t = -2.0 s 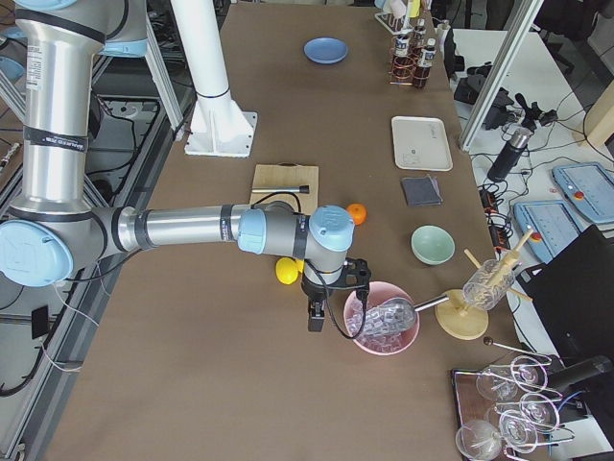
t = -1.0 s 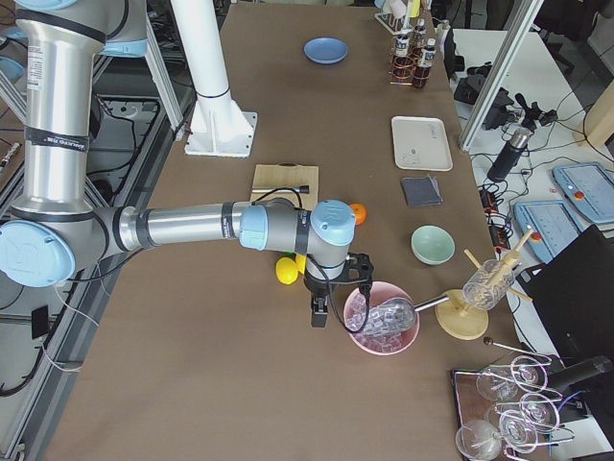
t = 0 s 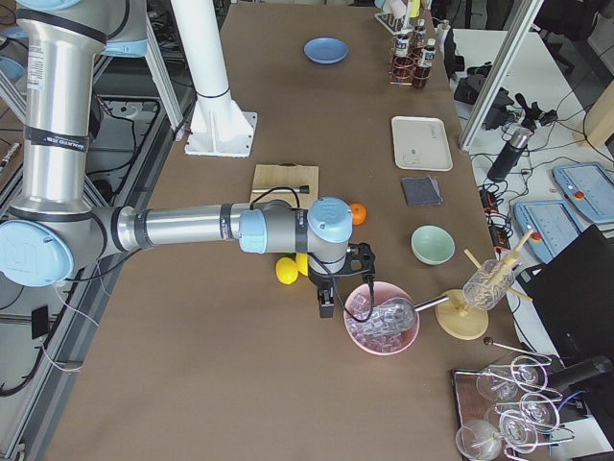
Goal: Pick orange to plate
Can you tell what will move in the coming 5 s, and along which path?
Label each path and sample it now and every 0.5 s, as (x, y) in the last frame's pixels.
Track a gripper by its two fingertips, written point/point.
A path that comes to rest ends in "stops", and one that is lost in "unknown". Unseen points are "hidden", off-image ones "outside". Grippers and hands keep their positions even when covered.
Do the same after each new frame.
blue plate: (325, 50) (325, 50) (325, 50) (325, 50) (325, 50) (321, 51) (323, 52) (332, 71) (340, 89) (339, 105) (339, 120)
robot's left gripper: outside (350, 9)/(343, 15) (340, 31)/(334, 36) (332, 34)/(326, 39) (330, 38)/(326, 41) (327, 41)/(327, 42) (329, 42)/(329, 42) (338, 49)/(338, 49) (337, 84)/(337, 84) (332, 113)/(332, 113) (334, 119)/(334, 119)
robot's right gripper: (320, 280)/(324, 312) (324, 265)/(327, 296) (330, 256)/(332, 286) stops

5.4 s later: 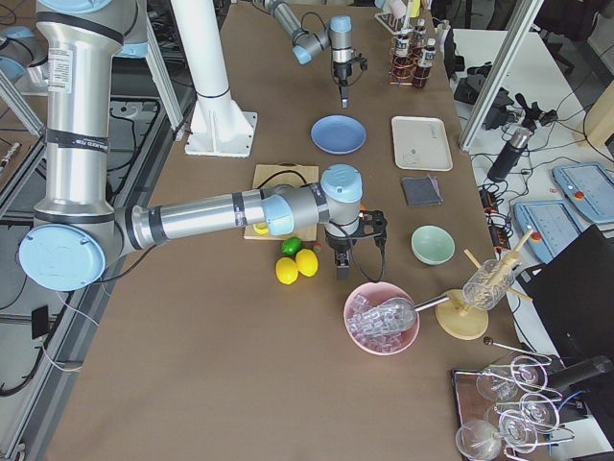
orange: (355, 214) (355, 214) (355, 214) (355, 214) (355, 214) (355, 214) (355, 213) (355, 211) (352, 194) (346, 161) (340, 134)
robot's left gripper: (341, 105)/(342, 110) (355, 74)/(355, 81) (364, 29)/(360, 35) outside/(353, 5) outside/(350, 3) stops
robot's right gripper: (340, 247)/(342, 275) (356, 216)/(356, 240) (365, 193)/(365, 215) (366, 191)/(367, 211) (361, 200)/(363, 220) (359, 205)/(360, 224) (356, 204)/(357, 223) (354, 206)/(355, 223) (358, 189)/(358, 204) (353, 148)/(348, 160) (340, 129)/(334, 139)

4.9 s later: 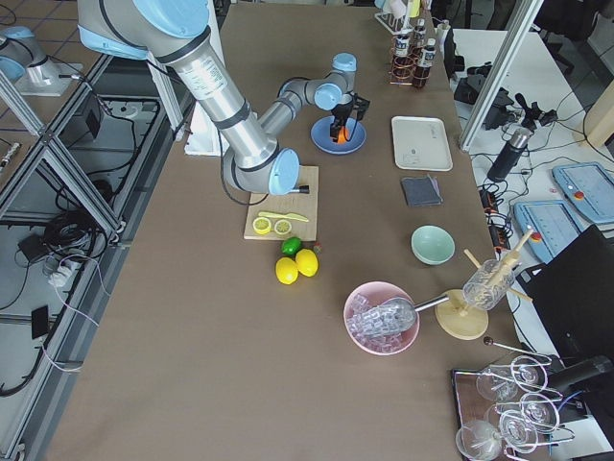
robot's right gripper: (342, 131)/(336, 142) (337, 127)/(331, 137) (343, 126)/(336, 138) (361, 131)/(355, 146) (380, 167)/(380, 186) (373, 218)/(379, 242) (340, 290)/(345, 321) (321, 317)/(321, 352) (321, 318)/(321, 353) (316, 320)/(315, 356) (313, 318)/(312, 353)

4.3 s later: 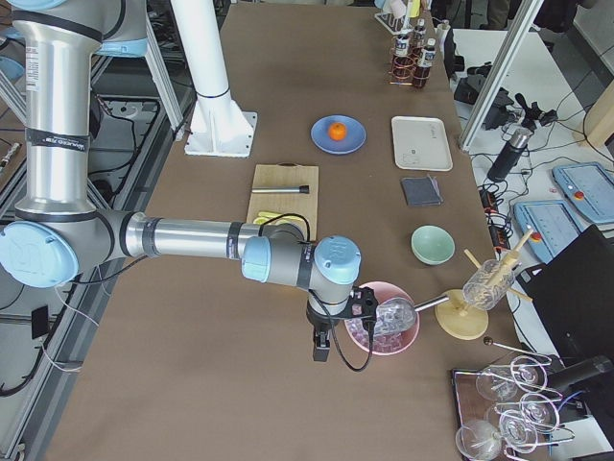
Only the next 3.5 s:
robot's right gripper: (317, 320)/(317, 355) (313, 320)/(312, 355) (311, 317)/(310, 352) (309, 313)/(308, 348) (308, 313)/(307, 348) (308, 312)/(307, 347) (309, 309)/(308, 344) (310, 306)/(309, 341)

